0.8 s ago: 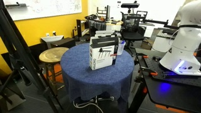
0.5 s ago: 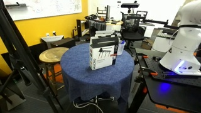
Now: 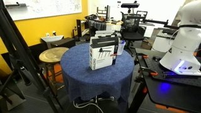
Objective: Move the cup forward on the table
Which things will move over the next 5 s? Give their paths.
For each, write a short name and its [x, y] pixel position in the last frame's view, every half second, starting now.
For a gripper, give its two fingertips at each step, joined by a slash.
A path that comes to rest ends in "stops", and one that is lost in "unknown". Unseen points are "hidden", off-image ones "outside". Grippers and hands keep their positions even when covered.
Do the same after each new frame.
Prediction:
clear plastic cup with blue marker: [120, 48] [120, 48] [120, 48] [120, 48] [120, 48] [120, 48] [120, 48] [120, 48] [120, 48] [120, 47] [118, 43]
gripper: outside [127, 7]/[119, 7] [124, 18]/[116, 20] [126, 26]/[118, 29] [126, 32]/[119, 35] [126, 38]/[118, 41] [125, 41]/[118, 45] [123, 41]/[115, 45] [121, 45]/[116, 48] [118, 47]/[117, 47] [115, 43]/[115, 43]

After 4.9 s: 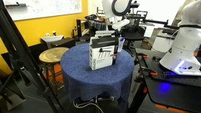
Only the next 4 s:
clear plastic cup with blue marker: [119, 45] [115, 40] [111, 34] [105, 34] [97, 37] [92, 43] [91, 47] stops
gripper: [116, 45]/[116, 45] [112, 36]/[112, 36] [107, 32]/[106, 32] [100, 33]/[100, 33] [92, 35]/[92, 35] [88, 41]/[88, 41] [88, 45]/[87, 46] [89, 43]/[82, 45] [90, 34]/[80, 37]

